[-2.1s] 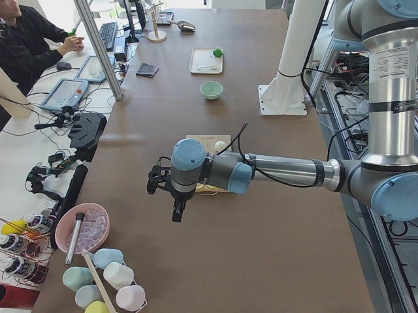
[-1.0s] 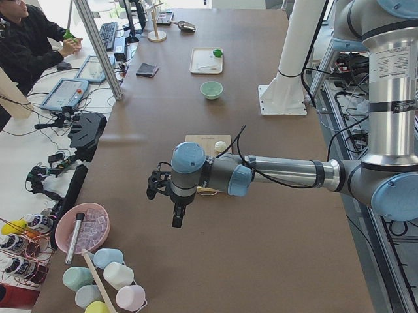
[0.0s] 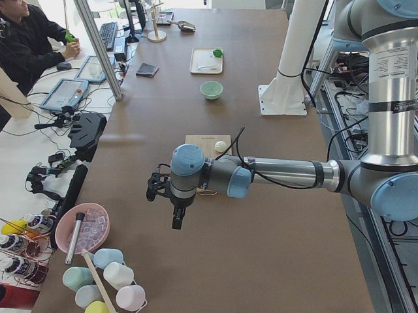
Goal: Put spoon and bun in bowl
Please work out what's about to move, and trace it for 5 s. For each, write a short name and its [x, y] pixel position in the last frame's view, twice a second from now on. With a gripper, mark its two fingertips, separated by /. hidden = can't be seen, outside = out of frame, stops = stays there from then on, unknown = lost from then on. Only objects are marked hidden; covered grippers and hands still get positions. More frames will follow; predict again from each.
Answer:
robot's left gripper: [177, 225]/[182, 202] [176, 222]/[181, 199] [169, 208]/[175, 186] [161, 184]/[166, 162] [156, 172]/[163, 152] [156, 176]/[163, 156] [155, 175]/[162, 155] [154, 173]/[162, 154] [154, 173]/[162, 154] [154, 173]/[162, 153] [155, 165]/[163, 146]
robot's right gripper: [206, 5]/[207, 0] [206, 5]/[207, 0] [202, 6]/[201, 1] [194, 22]/[192, 16] [194, 43]/[191, 38] [202, 61]/[201, 54] [208, 69]/[206, 62] [206, 68]/[205, 63] [203, 69]/[203, 65] [203, 67]/[203, 66] [202, 64]/[202, 63]

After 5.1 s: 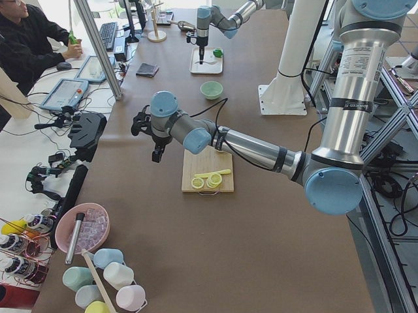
white spoon: [208, 63] [206, 64] [205, 66] [206, 69] [206, 72] [208, 73] [209, 74] hidden hidden hidden [206, 91]
white bun: [221, 146] [221, 146] [221, 146] [221, 146] [221, 144] [221, 140] [219, 129] [214, 112] [209, 96] [207, 87] [206, 80]
robot's left gripper: [158, 160]/[165, 142] [182, 145]/[187, 129] [200, 147]/[203, 133] [211, 148]/[214, 135] [215, 152]/[218, 140] [218, 146]/[220, 141] [216, 129]/[217, 126] [207, 106]/[207, 105] [206, 97]/[206, 95] [209, 85]/[209, 84] [203, 81]/[203, 80]
robot's right gripper: [201, 64]/[201, 63] [197, 64]/[197, 63] [198, 67]/[198, 66] [200, 71]/[200, 70] [202, 73]/[202, 72] [203, 74]/[203, 73] [204, 77]/[204, 76] [201, 84]/[201, 82] [200, 86]/[201, 81] [198, 68]/[200, 62] [198, 55]/[198, 49]

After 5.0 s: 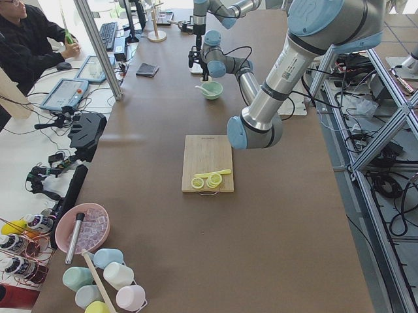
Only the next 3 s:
white bun: [206, 80] [205, 81] [207, 84] [213, 89] stops
robot's left gripper: [204, 81]/[204, 79] [201, 84]/[201, 82] [200, 84]/[200, 80] [198, 87]/[199, 75] [185, 104]/[191, 92] [167, 143]/[173, 128] [163, 205]/[171, 185]
robot's right gripper: [198, 55]/[198, 50] [199, 52]/[198, 46] [198, 50]/[197, 44] [195, 46]/[195, 40] [193, 35]/[193, 29] [197, 20]/[195, 14] [207, 9]/[205, 3]

